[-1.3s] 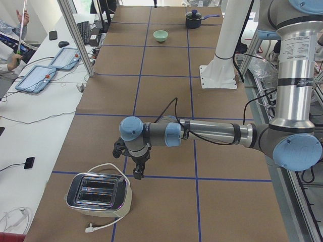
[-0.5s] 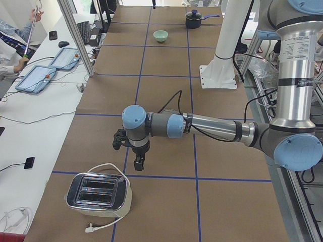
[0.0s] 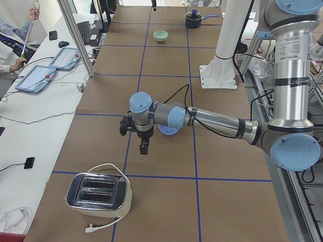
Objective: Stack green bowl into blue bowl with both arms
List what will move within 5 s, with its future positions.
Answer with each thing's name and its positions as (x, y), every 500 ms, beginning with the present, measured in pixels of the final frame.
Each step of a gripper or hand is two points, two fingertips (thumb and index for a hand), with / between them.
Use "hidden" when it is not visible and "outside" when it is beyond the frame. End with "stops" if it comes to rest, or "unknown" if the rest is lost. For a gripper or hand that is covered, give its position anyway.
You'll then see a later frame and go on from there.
hand on the left: (22, 57)/(27, 60) (22, 61)/(26, 63) (21, 64)/(25, 65) (21, 67)/(25, 68) (37, 58)/(41, 58) (52, 49)/(58, 48) (63, 44)/(69, 42) stops
hand on the right: (31, 9)/(38, 8) (31, 8)/(38, 9) (31, 7)/(38, 10) (31, 6)/(39, 11) (37, 11)/(44, 14) (43, 15)/(49, 17) (47, 18)/(54, 20) stops
robot's left gripper: (146, 153)/(149, 138) (157, 139)/(158, 125) (164, 136)/(164, 123) (166, 138)/(167, 124) (166, 141)/(167, 128) (166, 140)/(167, 130) (167, 139)/(168, 131) (168, 136)/(168, 133) (168, 135)/(168, 134) (168, 134)/(168, 134) (167, 133)/(168, 132)
robot's right gripper: (156, 11)/(154, 7) (157, 14)/(156, 10) (161, 21)/(159, 18) (163, 26)/(161, 23) (164, 29)/(161, 26) (164, 30)/(162, 27) (163, 32)/(161, 29) (162, 33)/(161, 32) stops

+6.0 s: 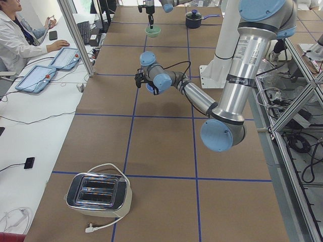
green bowl: (153, 31) (152, 35) (151, 39) (150, 43) (150, 45) (151, 47) (150, 52) (149, 57) (149, 62) (150, 65) (150, 66)
blue bowl: (155, 86) (154, 81) (154, 76) (153, 72) (152, 72) stops
hand on the left: (63, 44)/(69, 42) (70, 38)/(76, 36) (78, 32)/(84, 30) (83, 27)/(88, 26) (81, 26)/(86, 24) (79, 25)/(84, 23) (64, 33)/(69, 32) (42, 47)/(46, 48) (22, 58)/(27, 60) (16, 56)/(22, 58) (18, 55)/(24, 58)
hand on the right: (48, 18)/(55, 19) (48, 18)/(55, 19) (48, 18)/(55, 18) (48, 18)/(55, 18) (48, 18)/(55, 18) (48, 18)/(55, 18) (44, 14)/(50, 15) (37, 7)/(43, 10) (30, 2)/(37, 5) (29, 2)/(36, 6) (31, 5)/(39, 10)
robot's left gripper: (158, 94)/(158, 94) (156, 81)/(156, 81) (155, 79)/(155, 78) (154, 78)/(154, 77) (152, 78)/(152, 78) (152, 78)/(152, 77) (149, 79)/(148, 73) (144, 83)/(144, 75) (141, 85)/(141, 76) stops
robot's right gripper: (152, 29)/(152, 29) (149, 32)/(149, 31) (149, 38)/(149, 38) (148, 40)/(148, 40) (149, 44)/(149, 44) (150, 45)/(150, 45) (150, 49)/(150, 49) (147, 54)/(147, 54) (148, 60)/(148, 60) stops

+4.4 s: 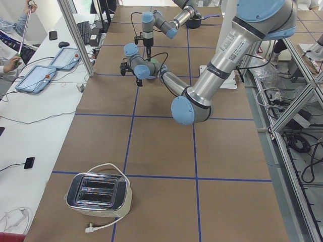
hand on the left: (16, 56)/(21, 58) (18, 56)/(24, 58) (19, 56)/(24, 59) (20, 56)/(25, 60) (22, 57)/(27, 60) (23, 58)/(29, 59) (25, 57)/(30, 58) (37, 49)/(42, 50) (59, 35)/(64, 34) (72, 29)/(77, 28) (82, 28)/(87, 26)
hand on the right: (28, 1)/(35, 5) (31, 5)/(39, 10) (30, 5)/(38, 8) (29, 4)/(37, 6) (28, 7)/(35, 8) (28, 10)/(33, 11) (27, 9)/(32, 10) (29, 9)/(33, 10) (32, 9)/(36, 11) (35, 11)/(40, 13) (39, 14)/(43, 14)
robot's left gripper: (141, 86)/(142, 77) (142, 86)/(142, 78) (142, 87)/(142, 79) (142, 88)/(142, 79) (142, 88)/(142, 79) (142, 88)/(142, 79) (142, 88)/(142, 79) (142, 88)/(142, 79) (142, 88)/(142, 79) (137, 89)/(137, 79) (129, 103)/(133, 91)
robot's right gripper: (149, 62)/(149, 61) (149, 62)/(149, 62) (150, 63)/(150, 62) (150, 63)/(150, 63) (151, 64)/(151, 64) (151, 64)/(151, 64) (151, 64)/(151, 64) (150, 64)/(151, 64) (150, 64)/(150, 60) (144, 49)/(144, 45) (140, 31)/(140, 27)

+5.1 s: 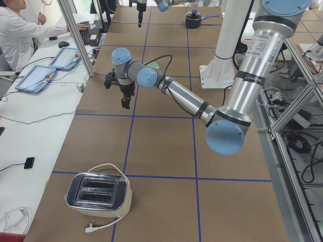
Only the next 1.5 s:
robot's left gripper: (128, 108)/(133, 95) (129, 134)/(135, 120) (137, 163)/(143, 146) (138, 171)/(144, 154)
robot's right gripper: (140, 28)/(140, 24) (148, 16)/(147, 11) (156, 11)/(156, 7) (159, 10)/(160, 5)

